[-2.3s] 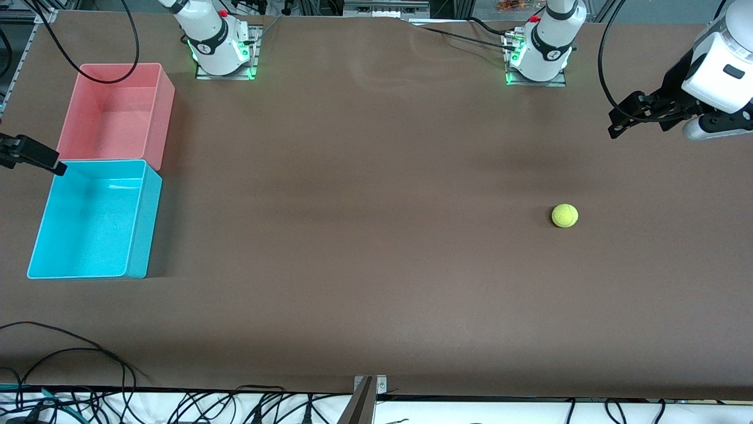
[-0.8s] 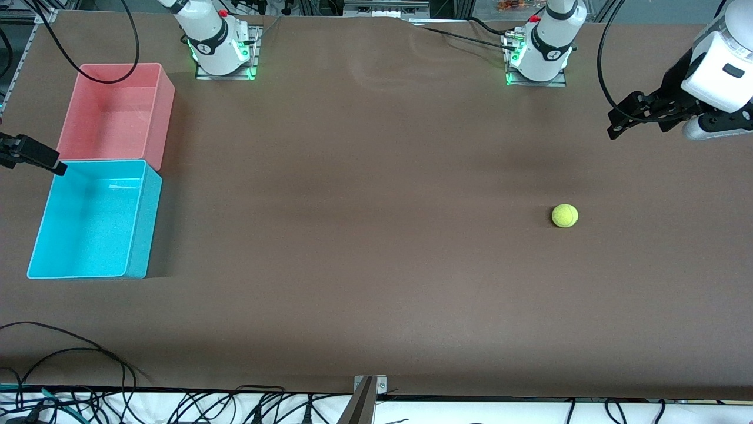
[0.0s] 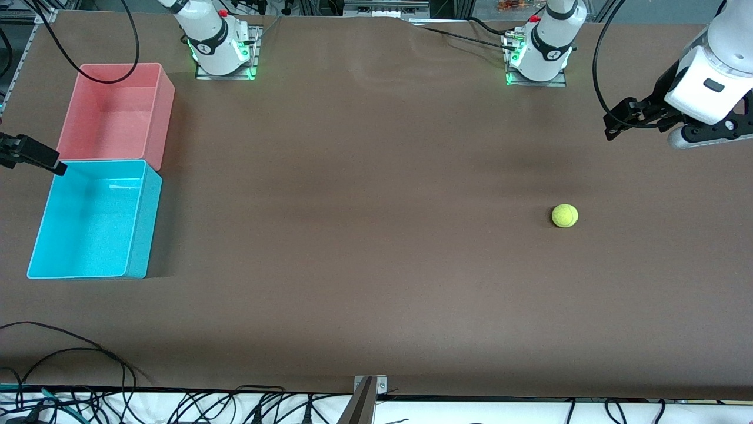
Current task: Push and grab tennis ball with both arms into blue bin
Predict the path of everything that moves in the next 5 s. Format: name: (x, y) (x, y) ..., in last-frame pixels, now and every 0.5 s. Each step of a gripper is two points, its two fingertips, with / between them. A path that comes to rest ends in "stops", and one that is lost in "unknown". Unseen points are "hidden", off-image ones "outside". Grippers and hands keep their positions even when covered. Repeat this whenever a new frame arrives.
robot's left gripper: (610, 134)/(657, 127) (614, 134)/(662, 129) (612, 130)/(661, 125) (613, 126)/(663, 122) (613, 126)/(663, 122) (609, 123)/(659, 120) (608, 123)/(659, 120) (608, 123)/(659, 120) (604, 124)/(654, 121) (613, 142)/(659, 136) (597, 145)/(639, 139)

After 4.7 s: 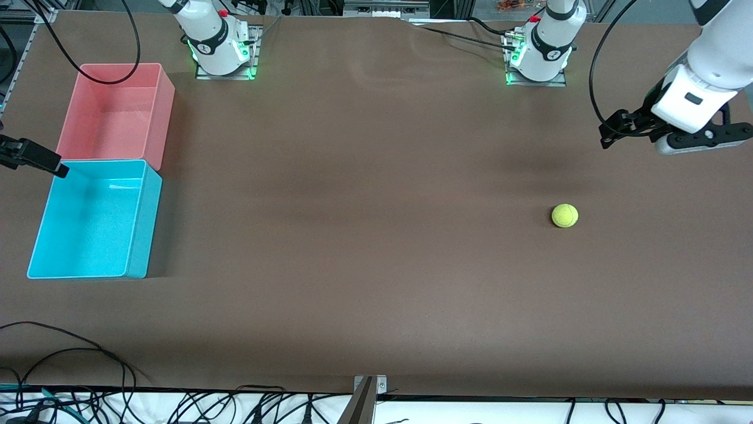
robot's left gripper: (605, 143)/(648, 138) (597, 147)/(638, 141) (607, 156)/(645, 148) (593, 170)/(630, 169) (591, 167)/(627, 176) (596, 161)/(626, 182) (599, 153)/(616, 181) (601, 161)/(606, 180) (603, 178)/(603, 179) (600, 189)/(600, 190) (594, 201)/(594, 201)

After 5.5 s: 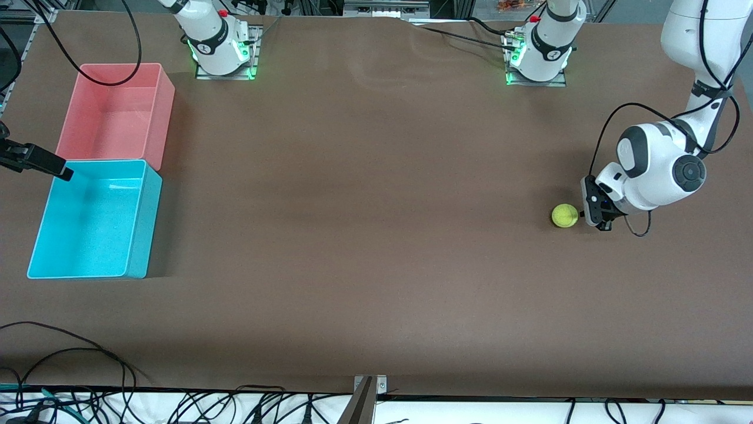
yellow tennis ball: (565, 216) (565, 216) (560, 216) (508, 219) (453, 222) (406, 225) (365, 228) (333, 231) (319, 233) (308, 234) (305, 234)
robot's left gripper: (584, 214)/(584, 215) (581, 217)/(581, 217) (575, 218)/(575, 218) (542, 224)/(543, 224) (557, 224)/(558, 227) (582, 195)/(596, 220) (612, 163)/(638, 192) (643, 143)/(680, 171) (668, 110)/(716, 136) (660, 104)/(710, 123) (649, 109)/(699, 117)
robot's right gripper: (24, 168)/(68, 176) (24, 168)/(69, 176) (24, 168)/(69, 176) (26, 169)/(70, 177) (28, 169)/(72, 178) (32, 171)/(76, 178) (46, 176)/(89, 182) (58, 175)/(103, 179) (96, 177)/(135, 172) (142, 190)/(178, 179) (228, 208)/(261, 190)

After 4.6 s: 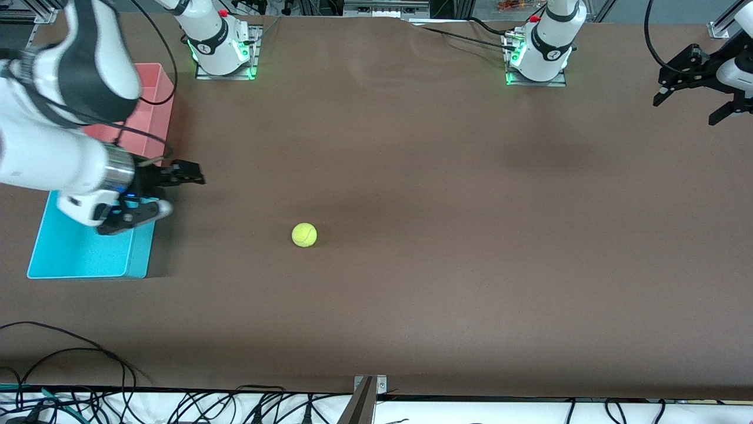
yellow tennis ball: (305, 234) (305, 234) (305, 234) (305, 234) (306, 234) (307, 234) (307, 234) (305, 233) (284, 230) (233, 220) (173, 207)
robot's left gripper: (657, 103)/(707, 120) (649, 114)/(698, 121) (643, 112)/(690, 118) (630, 117)/(679, 122) stops
robot's right gripper: (166, 193)/(202, 180) (239, 213)/(271, 195) (260, 234)/(289, 216) (277, 240)/(304, 221) (289, 242)/(315, 223) (291, 246)/(316, 227) (297, 244)/(321, 227) (300, 243)/(317, 231) (279, 241)/(298, 228) (223, 227)/(242, 212) (146, 217)/(165, 202)

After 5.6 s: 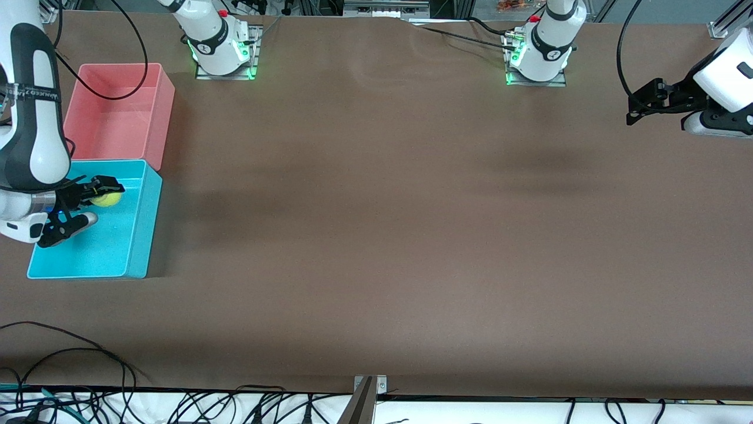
yellow tennis ball: (106, 193) (97, 196) (93, 201) (94, 202) (97, 201) (100, 199) stops
robot's left gripper: (631, 119)/(680, 124) (631, 119)/(680, 124) (631, 119)/(680, 124) (631, 120)/(680, 124) (631, 120)/(680, 124) (631, 120)/(681, 124) (643, 122)/(692, 125) stops
robot's right gripper: (102, 199)/(121, 188) (91, 203)/(110, 193) (88, 211)/(106, 198) (88, 211)/(105, 198) (92, 209)/(109, 196) (96, 207)/(112, 194) (93, 206)/(110, 193) (88, 208)/(112, 189) (88, 204)/(111, 186) (82, 204)/(104, 185) (63, 209)/(87, 187)

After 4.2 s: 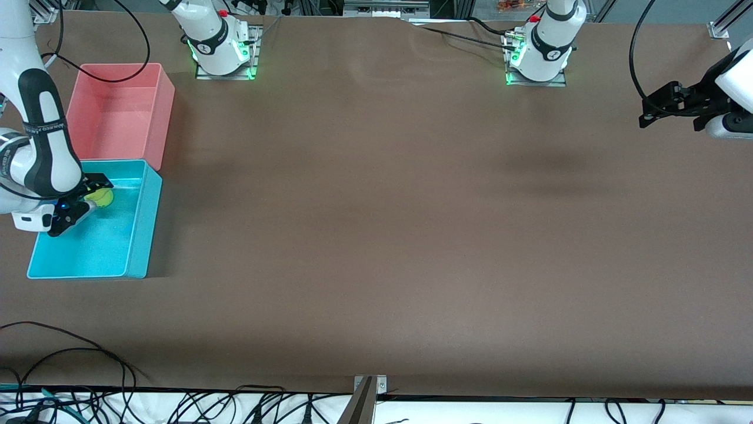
robot's right gripper: (86, 204)/(109, 185) (77, 204)/(100, 185) (60, 213)/(85, 190) (49, 219)/(78, 195) (50, 214)/(82, 189) (62, 203)/(100, 182) (38, 186)/(82, 173) (35, 150)/(80, 145) (32, 136)/(77, 139) (35, 131)/(81, 133) (26, 128)/(73, 130)

